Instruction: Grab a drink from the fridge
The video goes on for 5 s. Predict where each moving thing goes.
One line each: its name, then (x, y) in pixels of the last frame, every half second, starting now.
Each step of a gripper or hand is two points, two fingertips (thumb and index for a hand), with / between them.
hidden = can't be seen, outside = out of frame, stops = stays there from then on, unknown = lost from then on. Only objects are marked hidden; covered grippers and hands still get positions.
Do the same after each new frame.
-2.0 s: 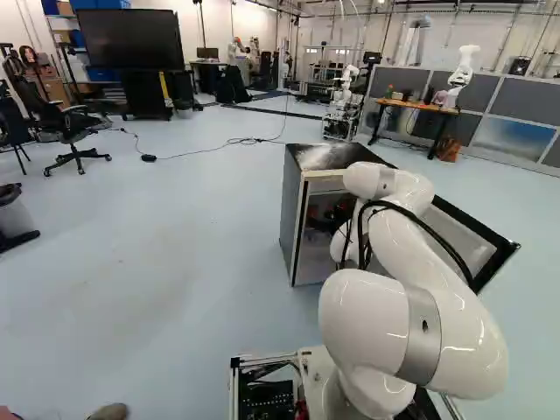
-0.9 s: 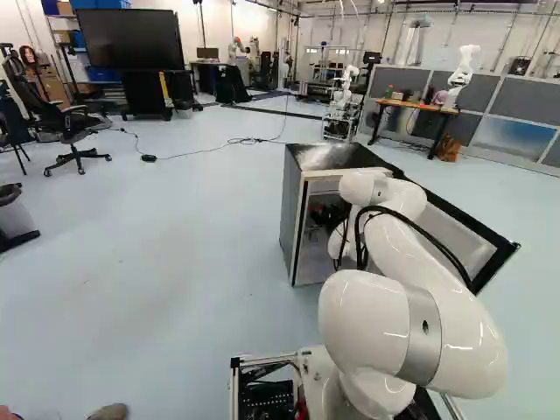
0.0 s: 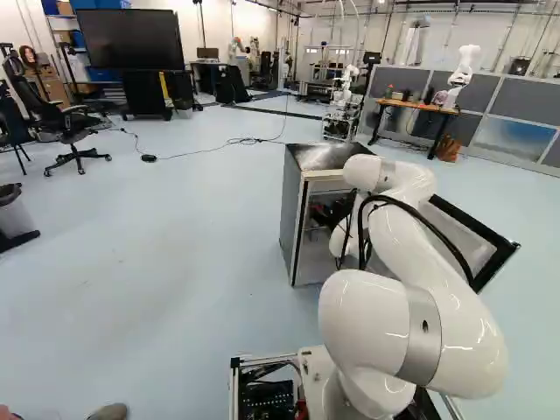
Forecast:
red soda can: (316, 213) (318, 214) (320, 215) (325, 216) (329, 217) (333, 216) (337, 208) (340, 201) (341, 193) (342, 185) (343, 177)
hand on the left: outside outside (12, 418)/(32, 418) (9, 380)/(28, 383) (6, 341)/(25, 347) (4, 310)/(22, 318) (8, 309)/(23, 318) stops
robot's right gripper: (309, 206)/(317, 204) (310, 208)/(318, 207) (313, 208)/(321, 207) (316, 209)/(325, 208) (321, 209)/(330, 209) (327, 208)/(337, 208) (332, 196)/(343, 196) (333, 192)/(344, 192) (333, 182)/(344, 182) (335, 175)/(346, 174) (335, 169)/(346, 168)

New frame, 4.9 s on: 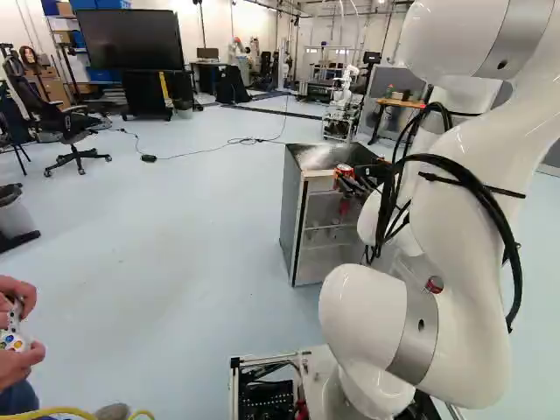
red soda can: (343, 178) (342, 172) (341, 166) (338, 162) (335, 159) stops
hand on the right: (6, 318)/(32, 342) (6, 318)/(31, 341) (5, 318)/(30, 340) (4, 320)/(29, 340) (3, 321)/(27, 340) (3, 323)/(26, 340) (6, 334)/(24, 339) (4, 347)/(23, 341) (2, 352)/(24, 342) stops
robot's right gripper: (335, 170)/(346, 169) (334, 164)/(346, 162) (334, 157)/(345, 155) (332, 148)/(343, 146) (328, 144)/(338, 142) (327, 147)/(338, 145) (327, 150)/(337, 148) (323, 152)/(343, 147) (325, 149)/(356, 143) (343, 148)/(376, 143) (361, 152)/(395, 149)

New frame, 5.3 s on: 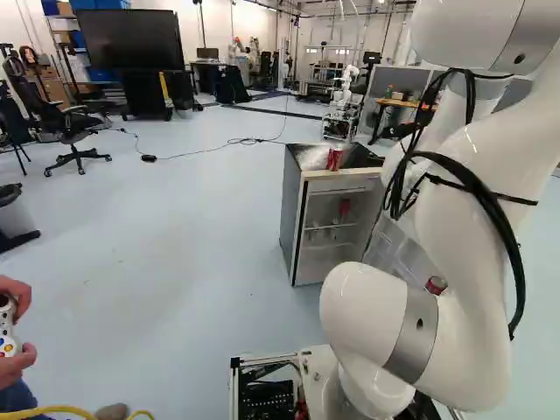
black mini fridge door: (429, 257) (429, 257) (429, 257) (429, 257) (429, 257) (429, 257) (429, 257) (429, 257) (429, 257) (426, 258) (411, 261)
hand on the left: (2, 301)/(16, 320) (2, 303)/(14, 323) (2, 305)/(12, 325) (4, 301)/(14, 324) (7, 296)/(17, 322) stops
hand on the right: (2, 354)/(24, 344) (2, 359)/(22, 346) (2, 363)/(20, 349) (2, 351)/(21, 349) (2, 334)/(23, 348) (3, 317)/(25, 347) (3, 316)/(26, 346) (4, 316)/(26, 346) (3, 316)/(26, 346) (2, 317)/(26, 347) (2, 331)/(25, 347)
robot's right gripper: (372, 155)/(407, 153) (391, 161)/(429, 161) (408, 165)/(449, 167) (424, 170)/(466, 175) (437, 177)/(482, 185) (445, 183)/(491, 194) (447, 186)/(493, 199) (442, 193)/(486, 209) (440, 199)/(481, 215) (436, 206)/(478, 223) (431, 211)/(473, 229)

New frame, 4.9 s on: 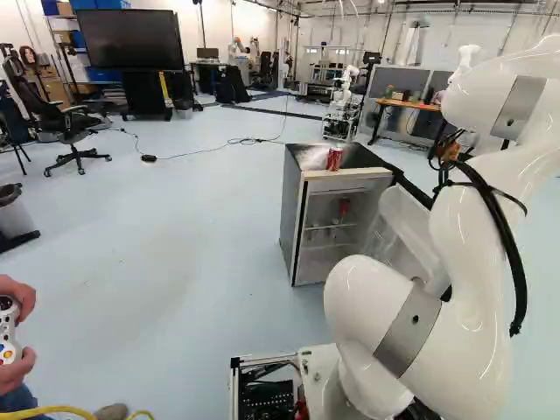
black mini fridge door: (416, 261) (394, 262) (372, 260) (356, 254) (351, 246) (345, 237) (342, 231) stops
hand on the left: (8, 291)/(19, 320) (5, 293)/(16, 322) (3, 296)/(13, 324) (2, 300)/(10, 325) (2, 303)/(8, 326) (2, 306)/(6, 327) (2, 306)/(8, 325) (2, 305)/(12, 323) (2, 303)/(14, 322) (3, 303)/(17, 321) (4, 307)/(20, 320)
hand on the right: (2, 326)/(25, 347) (2, 350)/(23, 347) (2, 362)/(20, 348) (2, 366)/(18, 349) (2, 367)/(17, 350) (2, 368)/(16, 350) (2, 367)/(17, 349) (2, 365)/(20, 347) (2, 339)/(23, 346) (5, 332)/(26, 345) (8, 330)/(28, 344)
robot's right gripper: (433, 210)/(475, 228) (424, 214)/(467, 232) (419, 217)/(462, 235) (415, 219)/(458, 238) (410, 221)/(454, 239) (404, 222)/(449, 238) (401, 223)/(447, 235) (397, 225)/(442, 232) (387, 229)/(429, 231) (375, 223)/(415, 221) (360, 213)/(398, 208)

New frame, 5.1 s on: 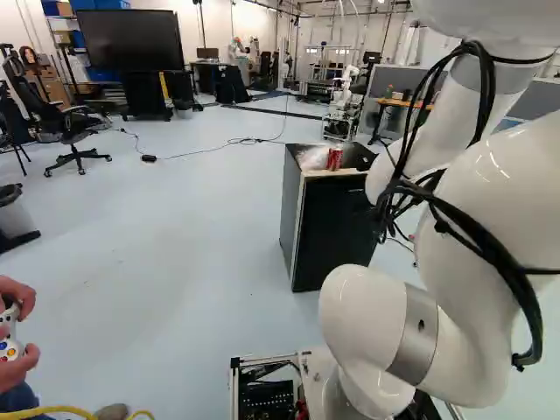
hand on the right: (8, 330)/(28, 344) (10, 329)/(30, 343) (11, 329)/(31, 342) (7, 330)/(29, 344) (5, 329)/(27, 344) (5, 329)/(27, 344) (5, 329)/(27, 344) (4, 330)/(26, 345) (2, 333)/(25, 345) (2, 339)/(24, 345) (2, 356)/(22, 346)
robot's right gripper: (357, 211)/(395, 205) (343, 207)/(379, 201) (338, 204)/(372, 198) (331, 201)/(364, 196) (327, 200)/(360, 195) (325, 198)/(357, 193) (323, 196)/(354, 190) (322, 193)/(352, 187) (321, 191)/(351, 185) (323, 196)/(354, 190) (322, 191)/(354, 186)

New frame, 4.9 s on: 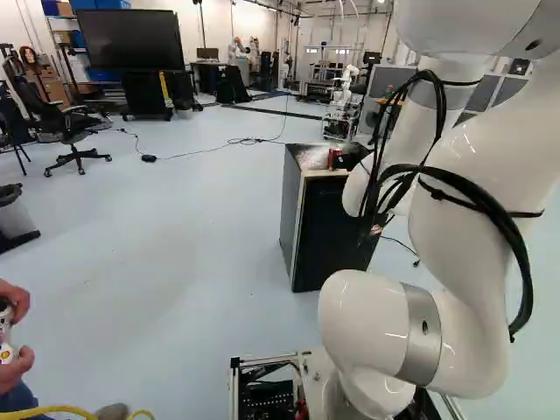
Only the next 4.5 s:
red soda can: (334, 158) (334, 158) (334, 158) (334, 158) (334, 158) (334, 158) (334, 157) (335, 150) (338, 143) (335, 144)
hand on the left: (3, 304)/(13, 323) (3, 305)/(12, 323) (3, 305)/(12, 323) (3, 305)/(11, 323) (3, 305)/(11, 323) (3, 305)/(11, 323) (3, 305)/(10, 324) (2, 307)/(9, 325) (2, 305)/(8, 326) (15, 311)/(32, 325)
hand on the right: (2, 354)/(23, 346) (2, 360)/(21, 346) (2, 362)/(21, 346) (2, 362)/(21, 346) (2, 362)/(22, 346) (2, 362)/(21, 346) (2, 365)/(21, 350) (2, 359)/(19, 352) (2, 367)/(18, 350) outside
robot's right gripper: (322, 193)/(355, 188) (319, 179)/(352, 175) (320, 162)/(353, 160) (321, 155)/(354, 153) (320, 153)/(351, 151) (321, 152)/(351, 150) (328, 149)/(343, 148) (331, 141)/(342, 140) (332, 134)/(344, 133) (329, 135)/(341, 135)

